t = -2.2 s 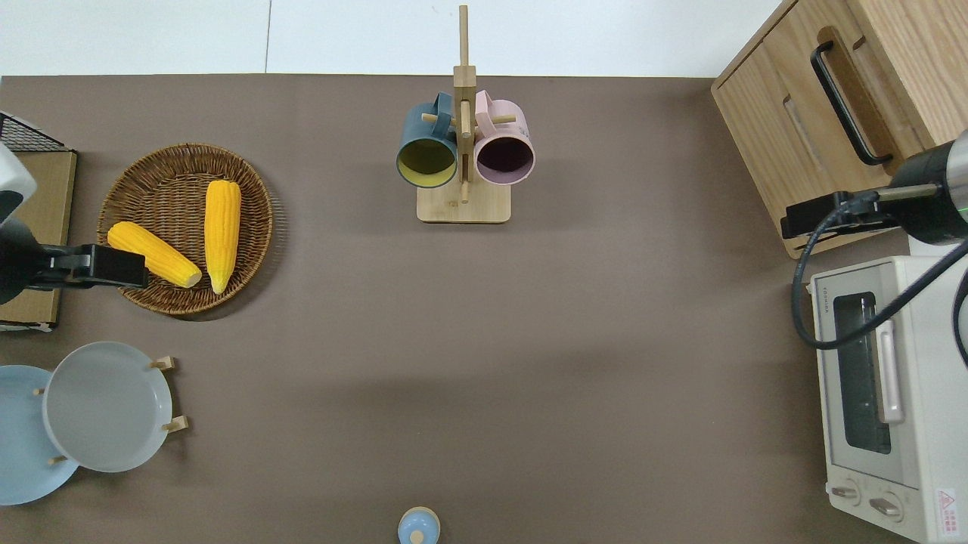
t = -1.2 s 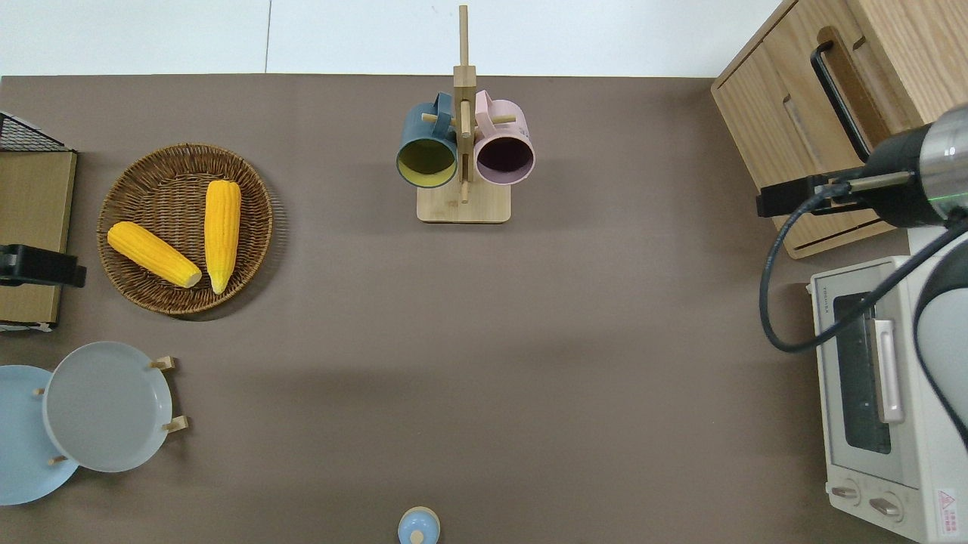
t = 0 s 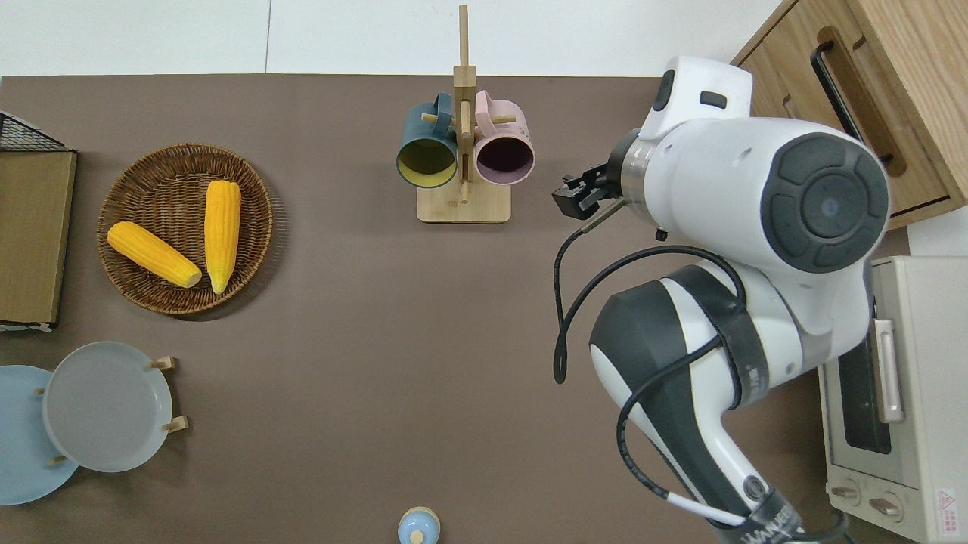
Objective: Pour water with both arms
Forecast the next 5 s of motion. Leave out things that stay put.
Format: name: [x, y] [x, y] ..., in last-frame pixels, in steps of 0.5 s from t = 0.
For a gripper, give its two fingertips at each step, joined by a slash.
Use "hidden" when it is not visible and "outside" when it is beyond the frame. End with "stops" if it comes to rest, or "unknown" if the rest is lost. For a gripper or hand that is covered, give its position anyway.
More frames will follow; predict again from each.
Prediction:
right gripper: [558, 206]/[561, 190] [522, 195]/[534, 184] [510, 180]/[529, 175] [506, 173]/[529, 172] [503, 166]/[528, 169] [501, 161]/[528, 166] stops

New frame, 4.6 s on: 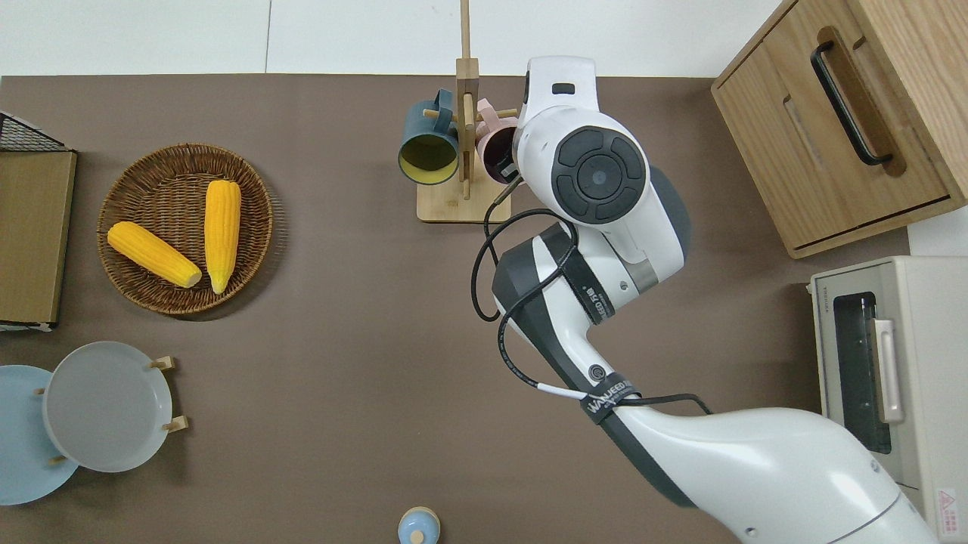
pink mug: [507, 144] [507, 144] [507, 144] [507, 142] [511, 139] [514, 137] [531, 133] [554, 128] [608, 128] [648, 167] [657, 204]
right gripper: [508, 160]/[523, 166] [508, 160]/[523, 166] [508, 160]/[523, 166] [508, 159]/[523, 165] [512, 156]/[527, 162] [518, 153]/[533, 159] [536, 148]/[551, 154] [561, 142]/[576, 149] [619, 139]/[634, 148] [667, 170]/[682, 178] [675, 198]/[692, 197]

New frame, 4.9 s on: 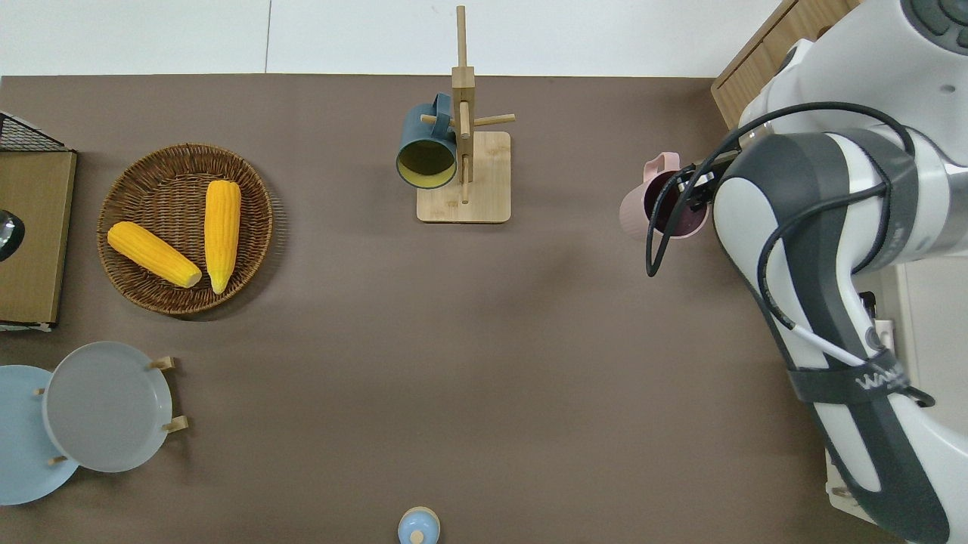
pink mug: [664, 199] [607, 234] [508, 274] [406, 293] [333, 309] [305, 319] [300, 325] [301, 327] stops
white bottle with a steel end: [5, 234] [22, 274] [30, 287] [47, 280] [85, 274] [105, 281] [112, 294] [122, 311] [125, 327] [136, 336] [146, 340]
left gripper: outside [19, 247]/[5, 283] [54, 277]/[36, 314] [85, 280]/[64, 313] [141, 287]/[120, 315] [163, 295]/[144, 323] [167, 308]/[148, 336] [173, 325]/[155, 354] [174, 339]/[158, 368] [184, 350]/[167, 379] [193, 354]/[175, 382]
right gripper: [684, 193]/[700, 193] [616, 228]/[633, 222] [517, 264]/[532, 257] [413, 285]/[428, 277] [338, 303]/[351, 294] [307, 313]/[319, 304] [301, 319]/[313, 310] [301, 321]/[313, 312] [296, 324]/[316, 310] [294, 321]/[317, 306] [314, 308]/[335, 296]

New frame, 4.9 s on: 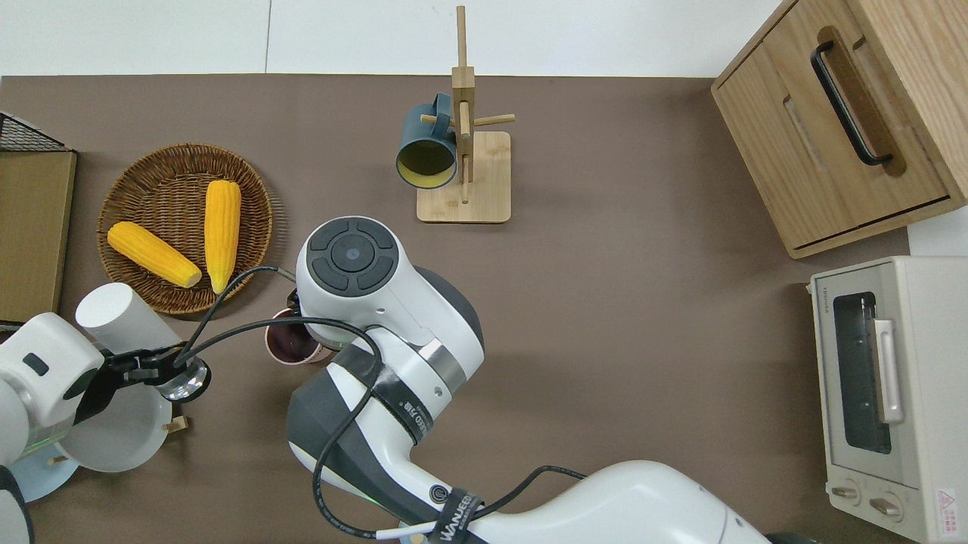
white bottle with a steel end: [139, 338] [165, 345] [192, 354] [226, 367] [247, 381] [258, 394] [267, 396] stops
left gripper: [186, 352]/[169, 381] [211, 359]/[191, 387] [236, 369]/[209, 394] [268, 385]/[235, 406] [287, 400]/[249, 416] [294, 412]/[253, 423] [301, 411]/[256, 418] [305, 402]/[257, 407] stops
right gripper: [296, 314]/[319, 301] [371, 286]/[389, 278] [482, 246]/[499, 241] [615, 231]/[623, 215] [728, 226]/[731, 206] [783, 246]/[787, 229] [791, 268]/[795, 250] [804, 270]/[809, 252] [813, 268]/[818, 250] [800, 269]/[804, 252] [780, 272]/[785, 255]

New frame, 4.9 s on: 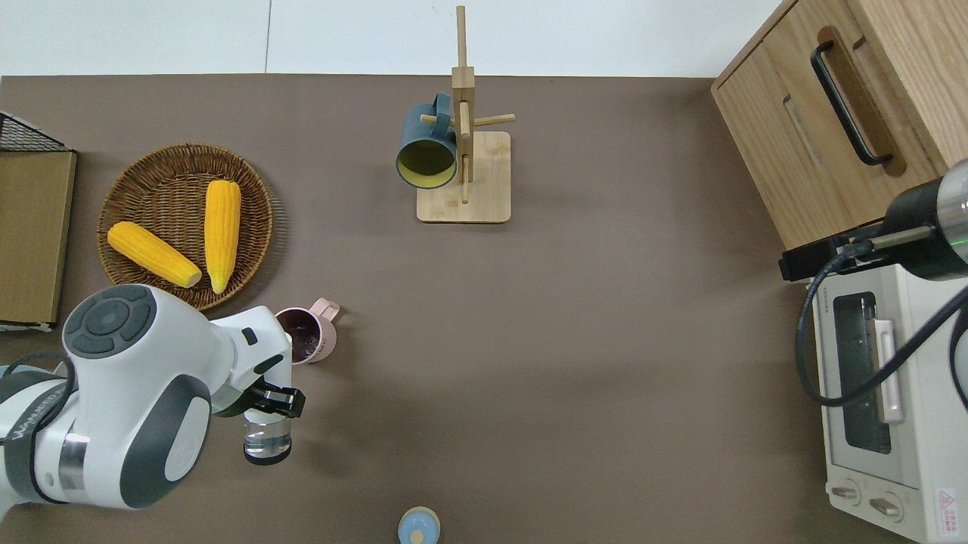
white bottle with a steel end: [268, 394] [265, 394] [263, 394] [265, 394] [268, 391] [271, 388] [271, 388] [253, 385] [186, 365] [101, 324] [30, 290]
left gripper: [302, 402]/[254, 408] [301, 401]/[252, 407] [299, 400]/[250, 406] [301, 400]/[251, 406] [305, 398]/[256, 404] [307, 398]/[259, 404] [307, 402]/[261, 408] [289, 401]/[245, 410] [227, 379]/[196, 399] [143, 329]/[124, 358] [60, 281]/[41, 316]

